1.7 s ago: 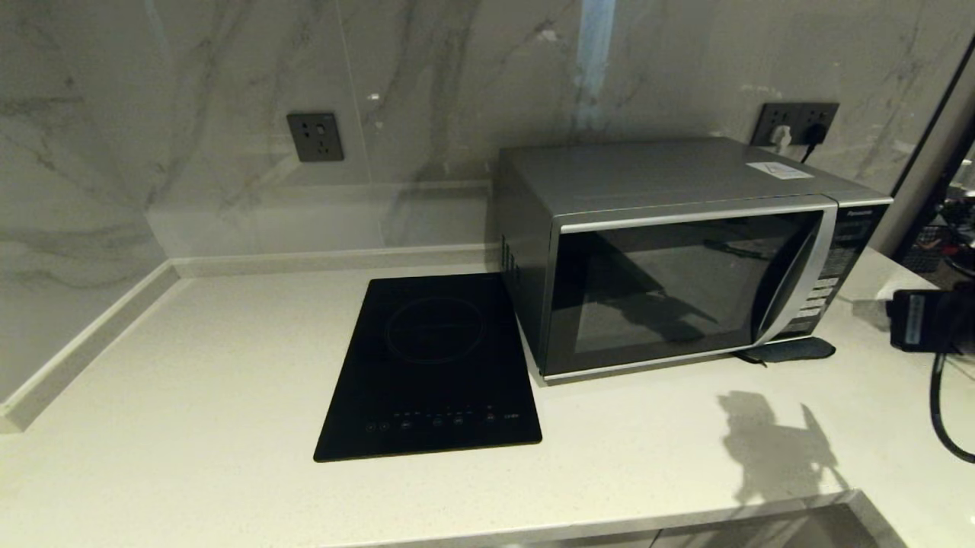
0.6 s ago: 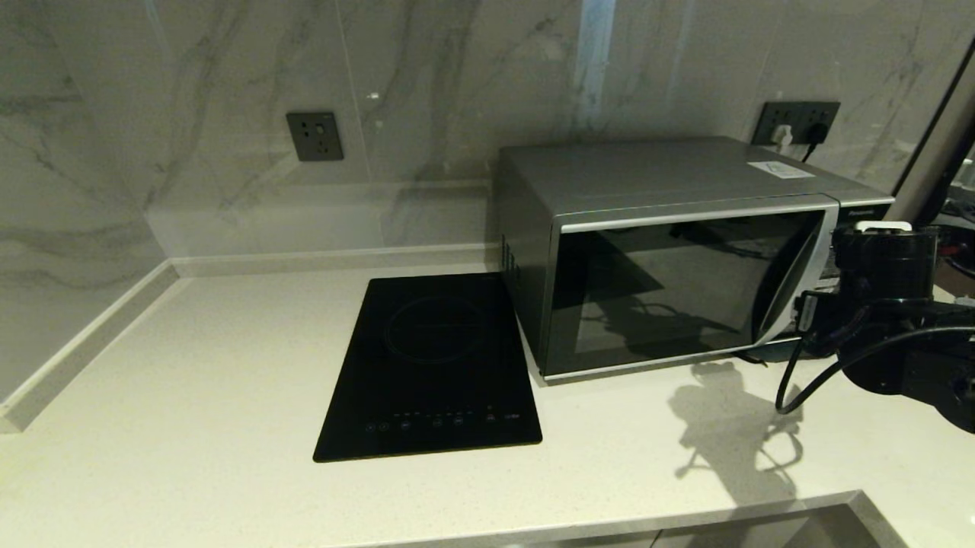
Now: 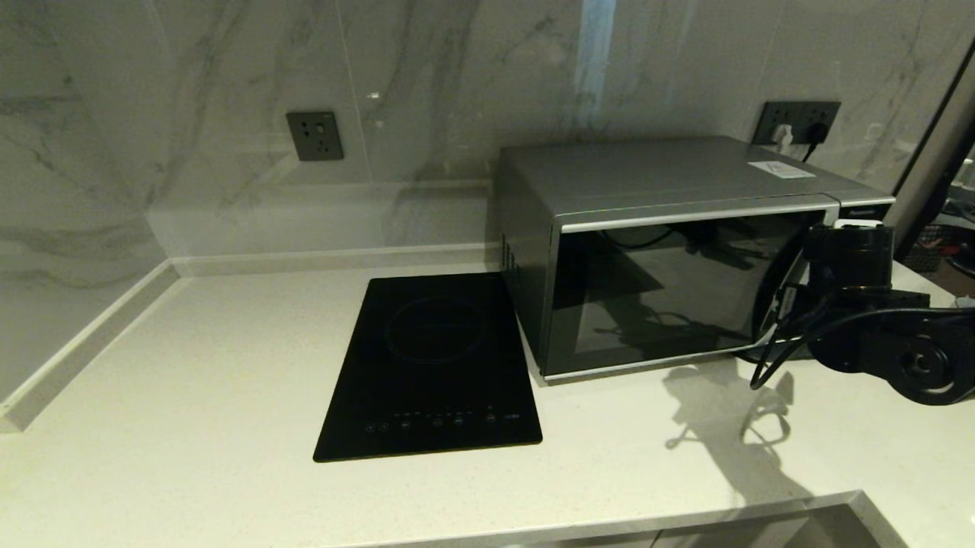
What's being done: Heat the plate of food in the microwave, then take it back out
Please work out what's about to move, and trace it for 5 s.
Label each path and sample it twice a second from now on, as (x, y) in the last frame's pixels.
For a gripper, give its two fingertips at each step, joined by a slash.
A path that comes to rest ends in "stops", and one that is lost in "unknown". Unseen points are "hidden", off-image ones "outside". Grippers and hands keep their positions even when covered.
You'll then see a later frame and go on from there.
microwave door with silver trim: (679, 286) (679, 286) (679, 286) (682, 287) (686, 288) (687, 290) (693, 296) (698, 302) (705, 308) stops
robot's right gripper: (794, 291)/(880, 306) (789, 286)/(869, 300) (796, 290)/(875, 306) (810, 295)/(854, 304) (822, 299)/(838, 302) (820, 305)/(836, 308) (829, 324)/(845, 327) (825, 326)/(869, 335) (845, 308)/(925, 326) (947, 215)/outside outside

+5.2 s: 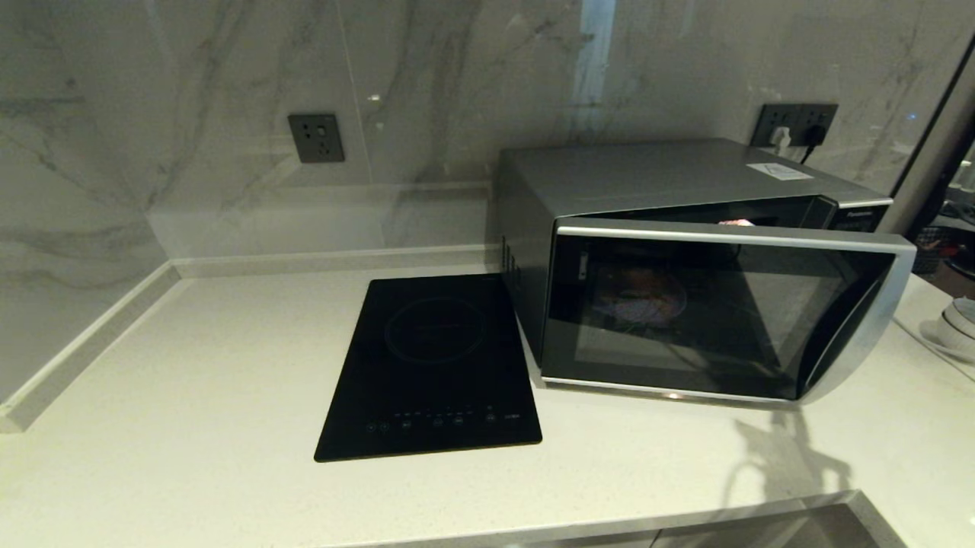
microwave door with silver trim: (708, 312) (708, 312) (708, 312) (709, 312) (711, 315) (718, 323) (735, 346) (725, 397) (661, 428) (673, 426) (695, 420)
robot's right gripper: outside outside (898, 185)/(900, 186) (844, 199)/(847, 199) (858, 216)/(860, 217) (869, 239)/(871, 240) (899, 280)/(902, 281) (912, 334)/(915, 334) (933, 366)/(935, 366) (834, 407)/(836, 407) (812, 430)/(814, 429)

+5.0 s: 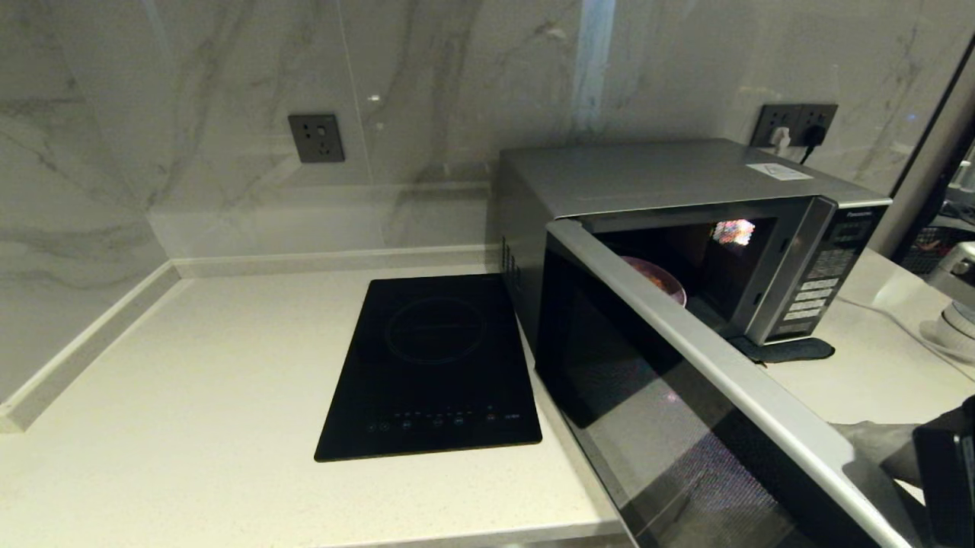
microwave door with silver trim: (695, 420) (680, 424) (646, 429) (619, 432) stops
robot's right gripper: (812, 430)/(814, 429) (820, 444)/(822, 443) (774, 482)/(775, 480) (740, 509)/(742, 507) (734, 516)/(735, 513) (771, 451)/(773, 449) (871, 327)/(873, 328) (799, 312)/(801, 313) (724, 295)/(725, 295) (686, 275)/(688, 276) (689, 289)/(690, 290)

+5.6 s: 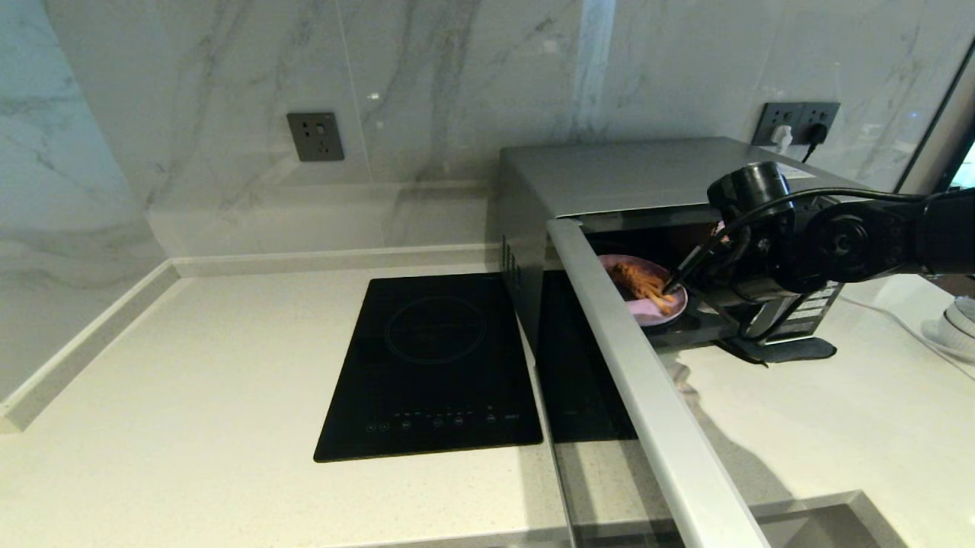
robot's right gripper: (679, 282)/(707, 303) (680, 294)/(720, 328) (673, 311)/(718, 349) (663, 310)/(707, 348) (662, 316)/(707, 354) (669, 324)/(716, 364) (678, 322)/(728, 363) (669, 305)/(715, 345) (670, 307)/(715, 349) (656, 296)/(694, 342) (658, 302)/(696, 348)

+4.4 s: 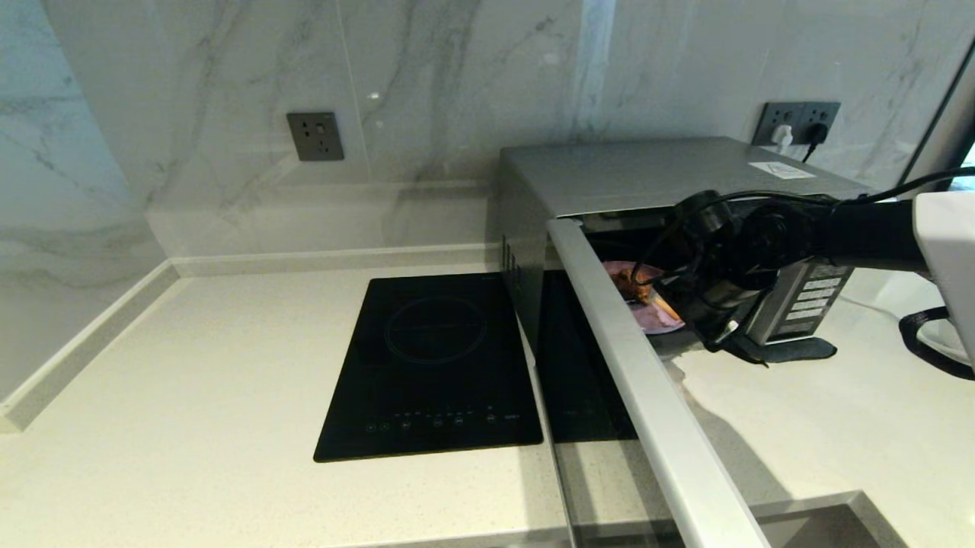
purple plate of food: (638, 297) (638, 297) (638, 297) (638, 297) (637, 299) (643, 304) (657, 304) (694, 324) (820, 359) (948, 374) (973, 401)
robot's right gripper: (661, 298)/(700, 343) (657, 300)/(695, 346) (660, 307)/(698, 353) (668, 323)/(690, 349) (680, 332)/(681, 334) (686, 330)/(688, 332) (703, 326)/(704, 327) (748, 352)/(750, 354) (906, 403)/(908, 406) outside outside

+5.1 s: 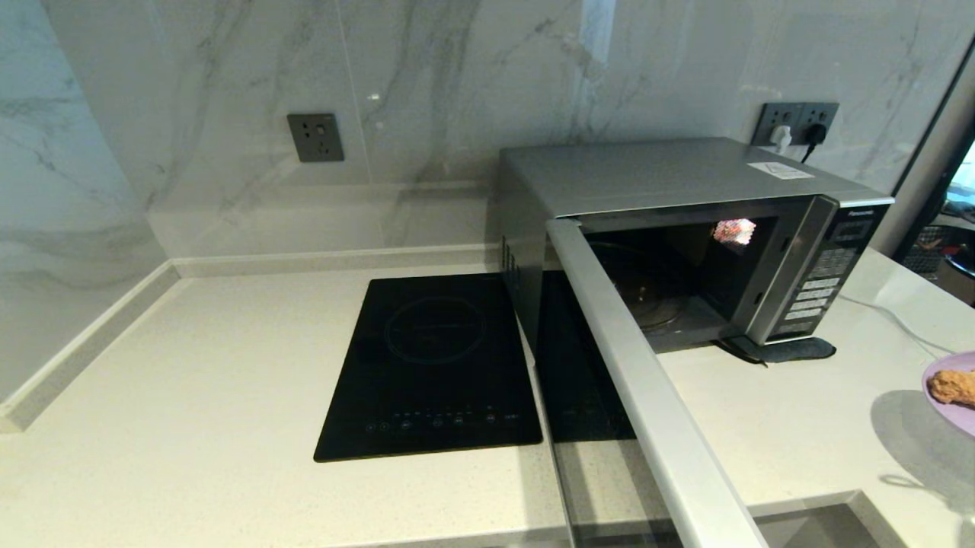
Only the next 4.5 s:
purple plate of food: (973, 405) (969, 445) (973, 449) stops
robot's right gripper: outside outside outside outside outside outside outside outside (880, 95)/(882, 97) (810, 141)/(812, 144)

